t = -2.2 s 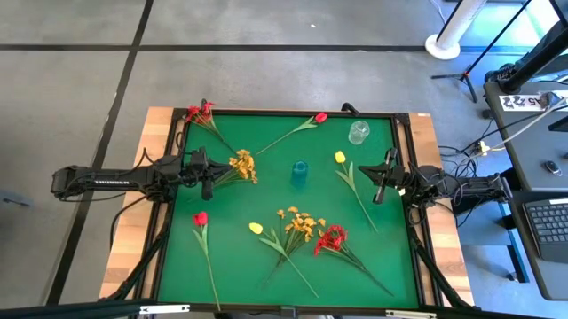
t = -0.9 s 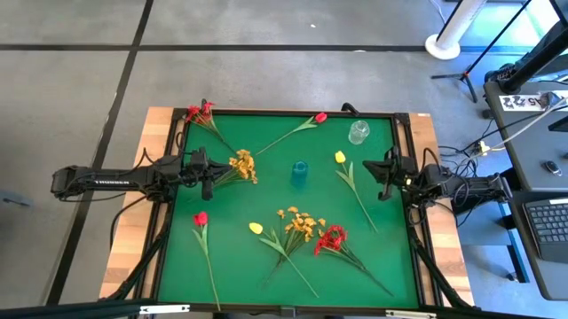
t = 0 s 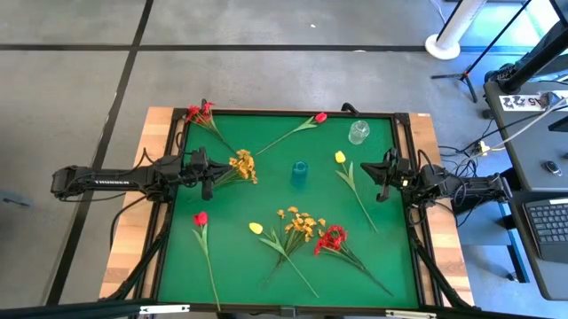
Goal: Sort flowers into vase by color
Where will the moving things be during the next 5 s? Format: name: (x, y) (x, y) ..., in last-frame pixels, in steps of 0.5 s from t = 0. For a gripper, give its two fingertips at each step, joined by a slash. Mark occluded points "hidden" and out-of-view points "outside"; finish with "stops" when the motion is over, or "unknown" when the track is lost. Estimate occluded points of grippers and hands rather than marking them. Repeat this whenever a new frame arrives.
yellow tulip: (352, 185) (352, 185) (352, 185) (352, 185) (352, 185) (352, 185) (352, 185) (352, 185) (352, 182) (352, 180) (351, 173)
robot's right gripper: (361, 165)/(361, 165) (361, 165)/(361, 165) (361, 165)/(361, 165) (361, 165)/(361, 165) (361, 165)/(361, 165) (366, 161)/(366, 161) (353, 175)/(353, 175) (355, 183)/(358, 179) (349, 184)/(358, 176) (351, 185)/(354, 182) (348, 173)/(348, 173)

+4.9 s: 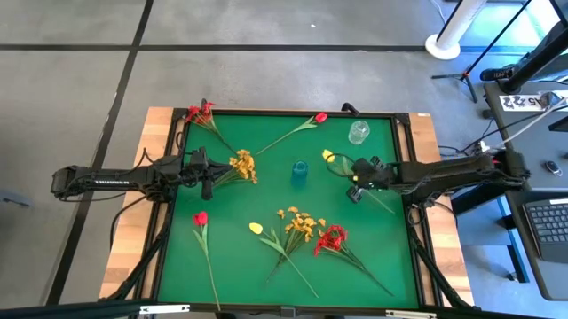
yellow tulip: (351, 177) (349, 156) (343, 147) (330, 145) (315, 143) (299, 141) (296, 148) (293, 154) (292, 151) stops
robot's right gripper: (349, 177)/(349, 176) (345, 159)/(345, 158) (338, 152)/(338, 152) (314, 143)/(314, 143) (303, 141)/(303, 140) (296, 145)/(296, 145) (293, 147)/(294, 142) (306, 167)/(307, 154) (340, 226)/(336, 213) (356, 251)/(356, 238) (355, 256)/(356, 243)

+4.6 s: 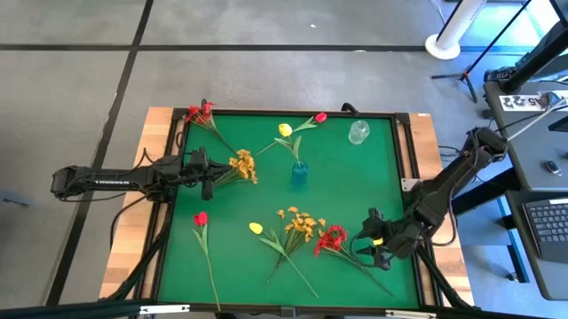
red flower bunch: (344, 252) (346, 252) (347, 252) (348, 253) (364, 189) (369, 142) (357, 119) (345, 95) (355, 85) (364, 91) (362, 95)
robot's right gripper: (356, 251)/(355, 238) (355, 260)/(356, 247) (351, 261)/(354, 249) (354, 256)/(354, 255) (354, 197)/(354, 196) (362, 151)/(363, 151) (325, 147)/(325, 146) (332, 109)/(332, 109) (357, 91)/(358, 91) (366, 94)/(366, 94) (362, 107)/(362, 107)

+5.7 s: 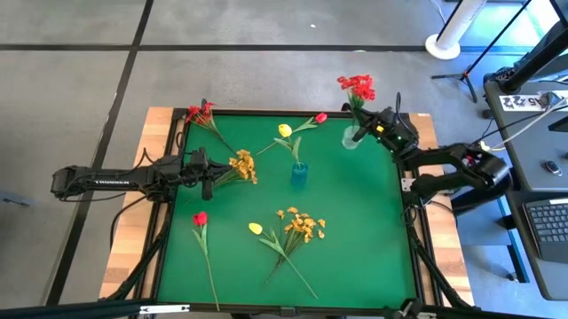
robot's left gripper: (232, 168)/(232, 168) (232, 168)/(232, 168) (232, 168)/(232, 168) (232, 168)/(232, 168) (232, 168)/(232, 168) (232, 167)/(232, 167) (231, 163)/(231, 163) (233, 150)/(233, 150) (250, 132)/(252, 135) (256, 124)/(261, 130) (269, 134)/(273, 139)
robot's right gripper: (355, 106)/(356, 106) (349, 112)/(351, 111) (347, 120)/(354, 114) (351, 130)/(360, 122) (359, 151)/(357, 140) (361, 173)/(354, 157) (362, 184)/(354, 167) (350, 182)/(344, 165) stops

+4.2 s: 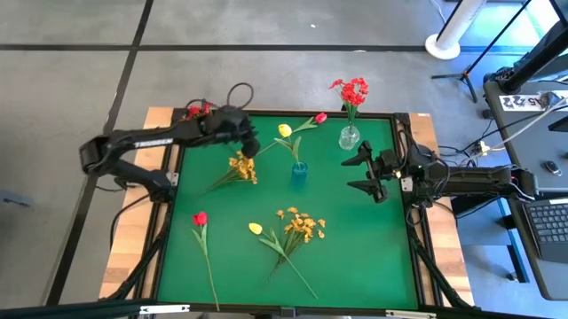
red tulip: (298, 129) (298, 129) (298, 129) (298, 129) (291, 127) (282, 77) (298, 66) (315, 97) (333, 127) (350, 157) (348, 157)
robot's left gripper: (256, 128)/(259, 133) (259, 127)/(263, 132) (272, 138)/(275, 144) (269, 143)/(272, 147) (267, 138)/(267, 138) (257, 102)/(257, 102) (263, 118)/(263, 118) (297, 166)/(297, 166) (304, 177)/(304, 177) (301, 182)/(301, 182) (300, 181)/(300, 181)
robot's right gripper: (348, 182)/(342, 164) (348, 182)/(342, 164) (347, 179)/(342, 161) (346, 178)/(342, 160) (346, 178)/(341, 161) (346, 179)/(341, 162) (358, 180)/(349, 162) (350, 179)/(344, 159) (321, 178)/(318, 157) (328, 175)/(326, 156) (329, 166)/(328, 162)

